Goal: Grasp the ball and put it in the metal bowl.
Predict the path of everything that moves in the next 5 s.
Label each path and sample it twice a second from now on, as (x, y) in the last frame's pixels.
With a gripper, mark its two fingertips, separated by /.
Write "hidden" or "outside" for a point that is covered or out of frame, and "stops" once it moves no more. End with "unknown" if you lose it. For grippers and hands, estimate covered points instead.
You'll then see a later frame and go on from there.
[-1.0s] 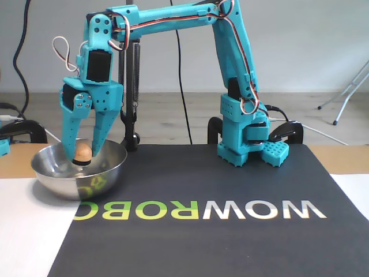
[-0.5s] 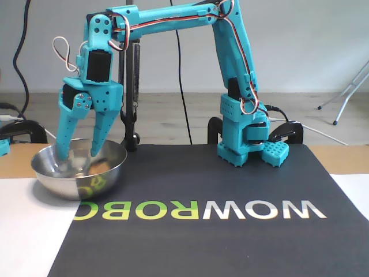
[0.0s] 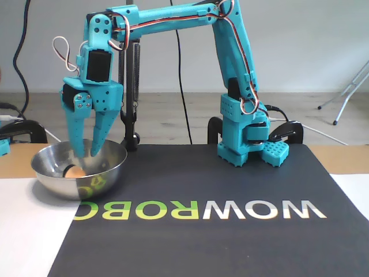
gripper: (91, 159)/(71, 161) (90, 156)/(90, 156) (105, 143)/(105, 143) (134, 141)/(134, 141) (208, 143)/(208, 143) (264, 144)/(264, 144) (303, 144)/(303, 144) (312, 156)/(312, 156) (311, 151)/(311, 151) (307, 154)/(307, 154) (295, 179)/(295, 179)

